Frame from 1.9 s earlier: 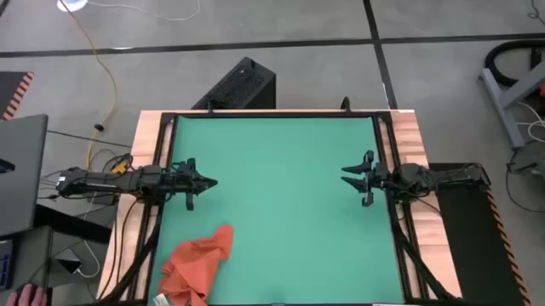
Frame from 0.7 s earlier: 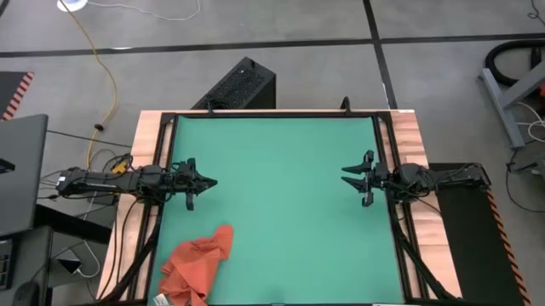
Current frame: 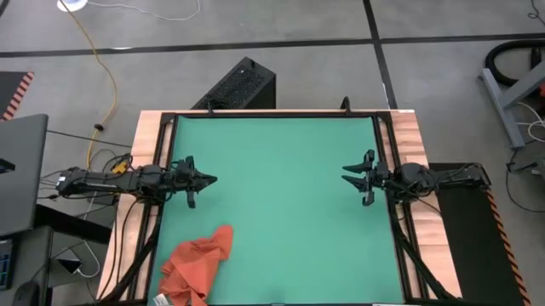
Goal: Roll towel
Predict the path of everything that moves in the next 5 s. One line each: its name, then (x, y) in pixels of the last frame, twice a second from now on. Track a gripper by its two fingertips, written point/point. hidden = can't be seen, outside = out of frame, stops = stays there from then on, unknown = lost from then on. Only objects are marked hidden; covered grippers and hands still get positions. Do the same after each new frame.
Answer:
robot's left gripper: (217, 179)/(217, 179) (210, 186)/(209, 190) (213, 212)/(208, 221) (186, 202)/(180, 213) (184, 180)/(180, 191) (184, 180)/(180, 192) (183, 184)/(179, 195) (183, 185)/(179, 196) (186, 185)/(182, 196) (189, 188)/(185, 199) (189, 188)/(185, 199)
robot's right gripper: (341, 176)/(342, 167) (346, 168)/(346, 160) (350, 177)/(348, 168) (358, 175)/(354, 166) (288, 207)/(285, 196) (241, 246)/(238, 236) (225, 259)/(224, 249) (228, 263)/(228, 254) (226, 263)/(227, 253) (224, 256)/(225, 249) (223, 256)/(223, 254)

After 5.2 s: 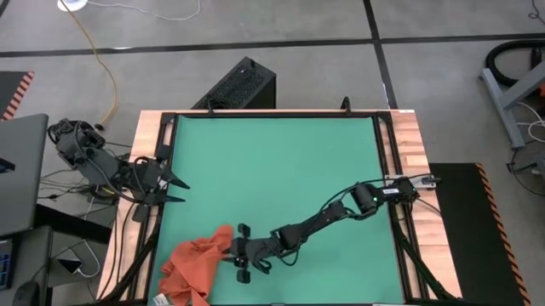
orange towel: (194, 267) (194, 267) (194, 267) (217, 244) (246, 217) (255, 212) (257, 212) (257, 212) (258, 212) (259, 214) (252, 197)
robot's left gripper: (189, 188)/(185, 199) (189, 188)/(185, 199) (190, 189)/(187, 200) (191, 195)/(188, 206) (225, 229)/(221, 238) (262, 235)/(259, 240) (279, 230)/(276, 236) (280, 225)/(278, 232) (280, 221)/(279, 224) (273, 231)/(273, 231) (218, 197)/(218, 197)
robot's right gripper: (222, 260)/(223, 253) (223, 260)/(224, 247) (224, 253)/(225, 248) (244, 215)/(244, 215) (279, 183)/(279, 183) (282, 186)/(282, 186) (282, 188)/(283, 187) (283, 188)/(283, 187) (283, 189)/(283, 188) (288, 189)/(288, 188) (292, 170)/(293, 170)

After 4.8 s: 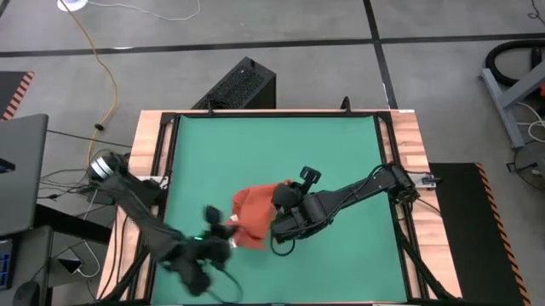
orange towel: (257, 214) (244, 171) (251, 137) (253, 185) (251, 199) (248, 213) (246, 224) stops
robot's left gripper: (239, 226)/(239, 226) (194, 142)/(194, 142) (193, 132)/(193, 132) (211, 204)/(211, 204) (206, 247)/(206, 247) (201, 254)/(201, 254) (214, 256)/(214, 256) (224, 250)/(224, 250) (232, 246)/(232, 246) stops
robot's right gripper: (289, 182)/(290, 181) (304, 132)/(305, 131) (312, 121)/(312, 121) (299, 217)/(299, 216) (306, 263)/(306, 262) (302, 256)/(305, 247) (252, 272)/(251, 260) (239, 288)/(237, 278) (235, 282)/(236, 273) (231, 276)/(235, 267) (232, 275)/(233, 273)

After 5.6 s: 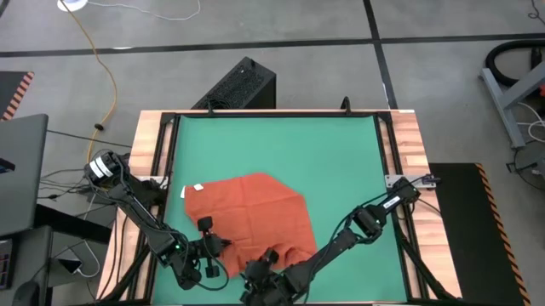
orange towel: (250, 223) (250, 223) (250, 223) (250, 223) (250, 223) (250, 223) (250, 223) (255, 224) (262, 229) (266, 233) (268, 236)
robot's left gripper: (233, 243)/(233, 243) (232, 242)/(232, 242) (232, 242)/(232, 242) (233, 242)/(233, 242) (233, 241)/(233, 241) (233, 240)/(233, 240) (233, 241)/(233, 241) (224, 251)/(224, 251) (215, 230)/(214, 236) (207, 223)/(203, 233) (203, 222)/(200, 230)
robot's right gripper: (240, 273)/(246, 262) (241, 282)/(248, 270) (236, 269)/(244, 258) (238, 267)/(246, 254) (239, 262)/(247, 251) (234, 261)/(242, 250) (236, 256)/(237, 256) (256, 267)/(256, 267) (268, 274)/(268, 274) (275, 284)/(275, 284) (279, 289)/(279, 289)

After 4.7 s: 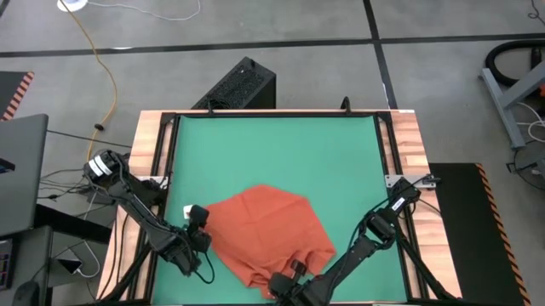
orange towel: (267, 235) (269, 237) (269, 235) (267, 213) (260, 163) (252, 124) (252, 133) (260, 177) (263, 214) stops
robot's left gripper: (206, 222)/(202, 232) (200, 226)/(199, 228) (202, 226)/(202, 226) (209, 193)/(209, 193) (198, 129)/(198, 129) (191, 90)/(191, 90) (193, 124)/(193, 124) (194, 203)/(194, 203) (203, 208)/(203, 208) (204, 193)/(204, 193) (207, 194)/(207, 194)
robot's right gripper: (277, 286)/(277, 286) (279, 289)/(279, 289) (294, 265)/(294, 265) (281, 208)/(281, 208) (300, 113)/(300, 113) (316, 83)/(316, 83) (300, 142)/(300, 142) (309, 218)/(309, 218) (310, 220)/(311, 220) (311, 207)/(312, 207) (314, 207)/(315, 207)

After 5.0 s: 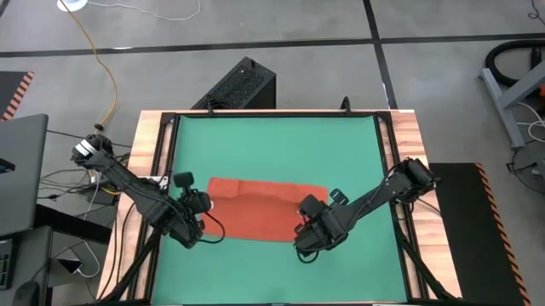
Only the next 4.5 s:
robot's left gripper: (207, 194)/(207, 194) (213, 191)/(213, 191) (211, 192)/(211, 192) (210, 189)/(210, 189) (210, 186)/(210, 186) (210, 180)/(212, 185) (210, 177)/(213, 183) (221, 207)/(223, 213) (217, 214)/(217, 214) (211, 215)/(211, 215)
robot's right gripper: (314, 207)/(315, 207) (314, 207)/(315, 207) (319, 203)/(319, 203) (317, 202)/(317, 201) (311, 201)/(316, 197) (313, 196)/(318, 193) (317, 191)/(322, 187) (304, 207)/(307, 202) (311, 224)/(311, 224) (317, 232)/(317, 232)

